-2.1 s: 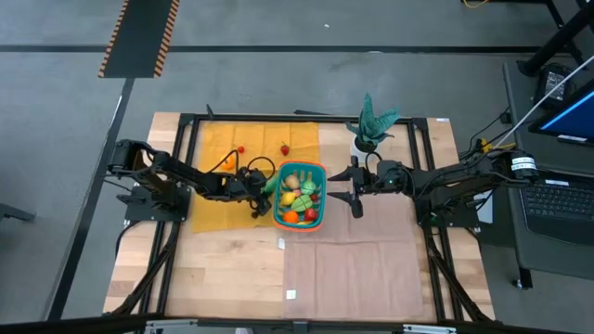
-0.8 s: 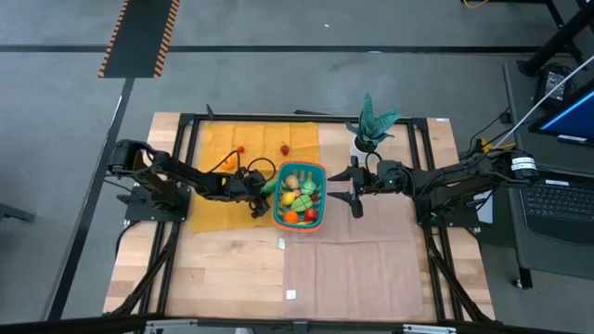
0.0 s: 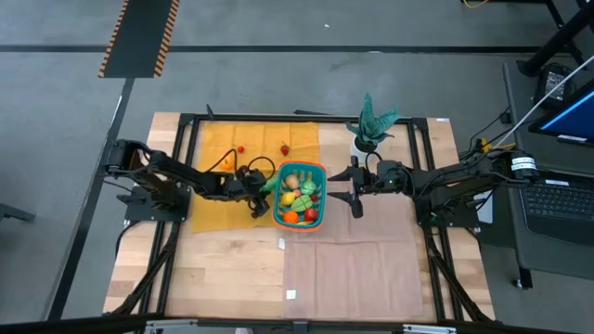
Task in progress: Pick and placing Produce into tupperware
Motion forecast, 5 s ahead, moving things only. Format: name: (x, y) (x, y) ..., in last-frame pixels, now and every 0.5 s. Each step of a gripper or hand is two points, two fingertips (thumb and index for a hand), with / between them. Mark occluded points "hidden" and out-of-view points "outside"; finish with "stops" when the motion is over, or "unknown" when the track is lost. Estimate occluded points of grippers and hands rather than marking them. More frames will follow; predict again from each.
green toy cucumber: (268, 186) (264, 179) (259, 173) (267, 174) (271, 181) (277, 185) (289, 187) (298, 190) (299, 191) (299, 194) (300, 199)
robot's left gripper: (267, 186)/(270, 192) (260, 180)/(264, 186) (253, 171)/(256, 177) (265, 172)/(266, 179) (268, 184)/(267, 191) (268, 184)/(268, 191) (286, 184)/(285, 191) (297, 188)/(296, 195) (295, 191)/(294, 198) (294, 193)/(293, 200) (296, 200)/(295, 207)

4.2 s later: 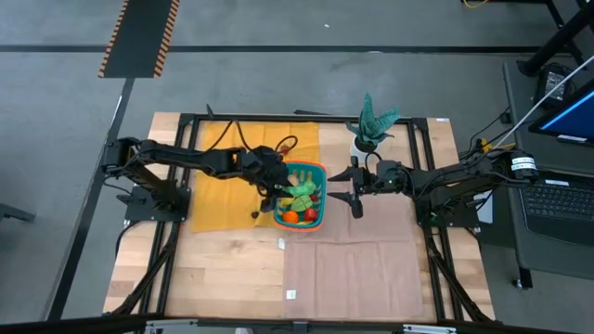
green toy cucumber: (298, 190) (299, 196) (301, 201) (303, 207) stops
robot's left gripper: (293, 189)/(293, 196) (295, 198)/(294, 205) (298, 199)/(297, 208) (298, 191)/(296, 200) (264, 180)/(265, 188) (245, 182)/(246, 189) (244, 181)/(245, 186) (235, 165)/(237, 172) (229, 159)/(236, 172) (227, 154)/(235, 168) (225, 153)/(235, 168)

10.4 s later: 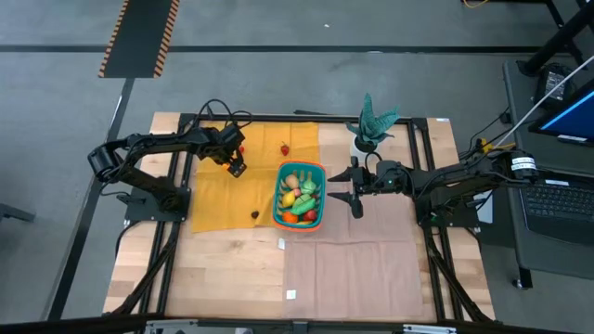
toy orange: (227, 163) (228, 163) (228, 162) (228, 161) (228, 161) (236, 157) (245, 158) (259, 173) (259, 180) (262, 185) (270, 187)
robot's left gripper: (226, 156)/(237, 166) (223, 160)/(234, 169) (222, 159)/(233, 169) (223, 160)/(232, 168) (223, 161)/(232, 169) (225, 152)/(233, 162) (246, 157)/(252, 167) (260, 168)/(263, 181) (260, 175)/(262, 189) (268, 185)/(266, 199) (274, 183)/(273, 197)

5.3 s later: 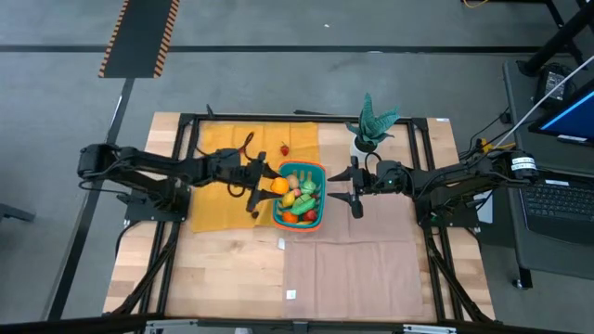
toy orange: (279, 186) (285, 182) (290, 181) (292, 182) (294, 184) (294, 187) (292, 188) stops
robot's left gripper: (285, 181)/(283, 195) (293, 176)/(291, 190) (288, 172)/(288, 186) (292, 176)/(291, 188) (296, 182)/(295, 195) (295, 180)/(295, 194) (301, 171)/(299, 187) (280, 157)/(279, 173) (256, 154)/(258, 169) (263, 145)/(265, 161) (264, 142)/(267, 157)
robot's right gripper: (328, 194)/(327, 181) (328, 194)/(328, 181) (328, 195)/(328, 182) (328, 195)/(328, 182) (328, 196)/(328, 182) (328, 196)/(328, 183) (328, 196)/(328, 183) (328, 196)/(328, 183) (328, 194)/(328, 181) (327, 193)/(327, 179) (327, 172)/(331, 159)

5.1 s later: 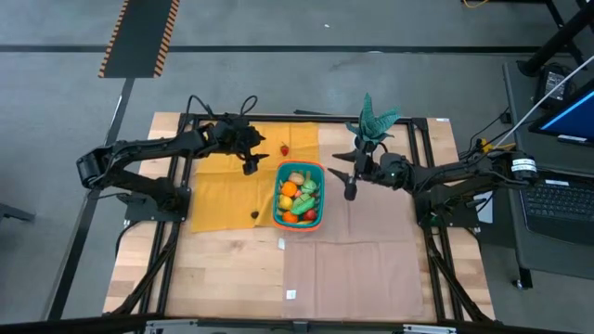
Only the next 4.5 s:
human hand: outside outside outside (236, 326)/(241, 315) (239, 323)/(247, 313) (239, 327)/(248, 316) (241, 325)/(251, 314) (244, 323)/(253, 312) (246, 320)/(254, 308) (248, 318)/(254, 306)
robot's left gripper: (265, 140)/(268, 155) (277, 129)/(280, 145) (283, 130)/(281, 145) (286, 135)/(282, 148) (284, 138)/(281, 151) (288, 137)/(286, 151) (290, 142)/(287, 156) (283, 145)/(280, 158) stops

